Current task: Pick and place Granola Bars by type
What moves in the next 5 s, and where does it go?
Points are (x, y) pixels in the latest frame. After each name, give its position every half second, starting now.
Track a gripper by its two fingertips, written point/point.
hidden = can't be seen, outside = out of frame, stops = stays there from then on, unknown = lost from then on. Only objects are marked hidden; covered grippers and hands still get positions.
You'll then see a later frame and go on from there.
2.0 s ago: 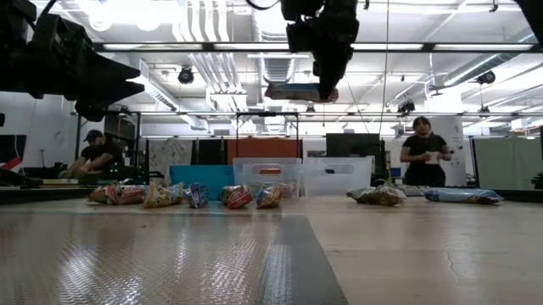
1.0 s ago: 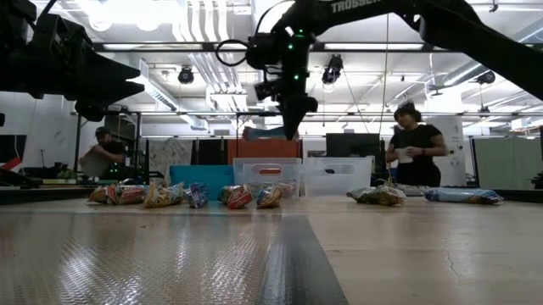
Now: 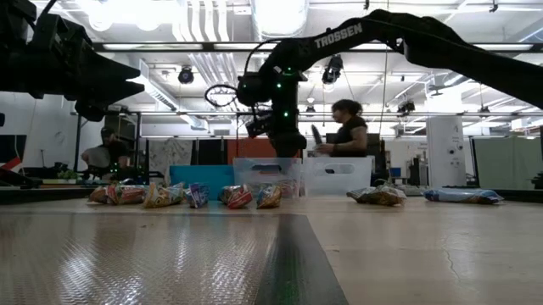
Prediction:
blue and brown granola bar: (266, 169) (269, 174) (272, 179) stops
robot's right gripper: (284, 173)/(284, 173) (290, 183)/(289, 183) (295, 184)/(292, 181) (294, 164)/(292, 160) (280, 120)/(286, 117) (258, 83)/(278, 88) (238, 72)/(267, 82) (224, 120)/(256, 127) (215, 165)/(249, 169) (221, 195)/(252, 196) (236, 201)/(245, 200)

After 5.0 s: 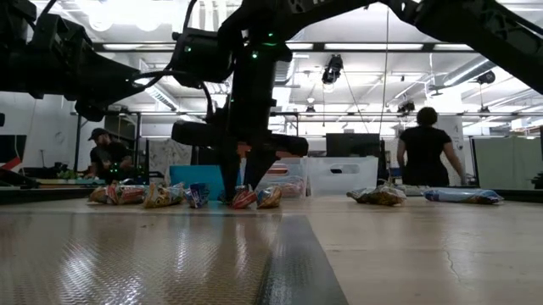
red granola bar: (239, 197) (243, 177) (252, 165) (263, 155) (273, 148) (273, 162) (273, 176) (272, 188) stops
robot's right gripper: (234, 199)/(245, 199) (247, 188)/(247, 188) (261, 143)/(261, 143) (275, 141)/(275, 141) (288, 146)/(288, 146) (289, 155)/(289, 155) (289, 173)/(289, 173) (290, 187)/(290, 187) (290, 186)/(289, 183) (289, 160)/(289, 153) (314, 125)/(318, 120)

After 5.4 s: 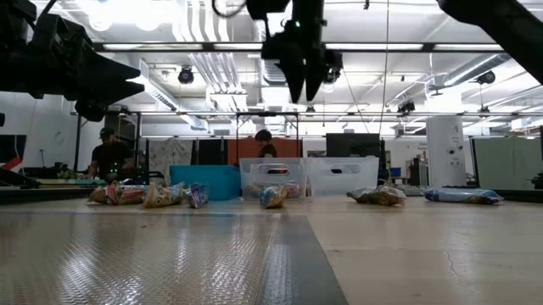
light blue granola bar: (462, 196) (462, 196) (462, 196) (462, 196) (462, 196) (462, 196) (462, 196) (462, 194) (454, 168) (426, 127) (390, 110)
robot's right gripper: (298, 102)/(310, 101) (308, 112)/(331, 109) (387, 122)/(409, 112) (422, 141)/(444, 134) (440, 173)/(462, 167) (447, 188)/(466, 185) (452, 198)/(467, 198) (461, 201)/(466, 201) (455, 178)/(455, 178) (426, 128)/(426, 128) (395, 109)/(395, 109)

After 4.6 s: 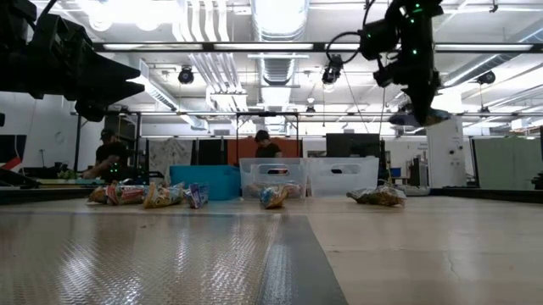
light blue granola bar: (419, 118) (382, 109) (358, 120) (341, 137) (339, 154) (337, 170) (335, 181) (335, 186) stops
robot's right gripper: (421, 122)/(421, 122) (386, 109)/(386, 109) (347, 120)/(347, 120) (344, 143)/(344, 143) (344, 163)/(344, 163) (339, 176)/(339, 176) (340, 187)/(340, 187) (344, 186)/(341, 186) (337, 154)/(332, 153) (326, 114)/(328, 115) (338, 95)/(349, 97)

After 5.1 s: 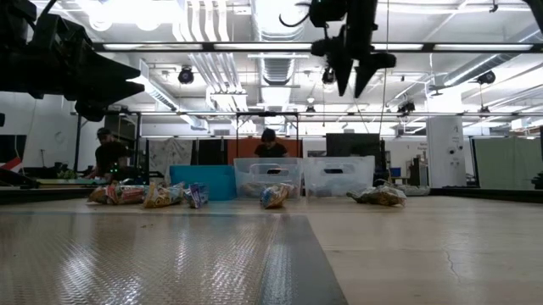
robot's right gripper: (343, 97)/(356, 98) (366, 111)/(387, 109) (385, 130)/(403, 131) (366, 138)/(384, 140) (363, 121)/(380, 125) (379, 102)/(389, 97) (411, 97)/(400, 93) (408, 123)/(396, 116) (422, 154)/(408, 147) (421, 166)/(404, 152) (416, 181)/(402, 166)

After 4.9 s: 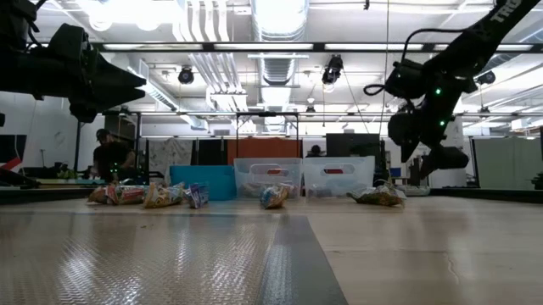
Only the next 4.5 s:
robot's right gripper: (419, 179)/(404, 164) (412, 188)/(403, 172) (417, 198)/(408, 184) (417, 197)/(411, 188) (417, 193)/(417, 192) (406, 176)/(406, 176) (407, 183)/(405, 180) (401, 185)/(400, 178) (406, 193)/(405, 186) (403, 191)/(403, 189)

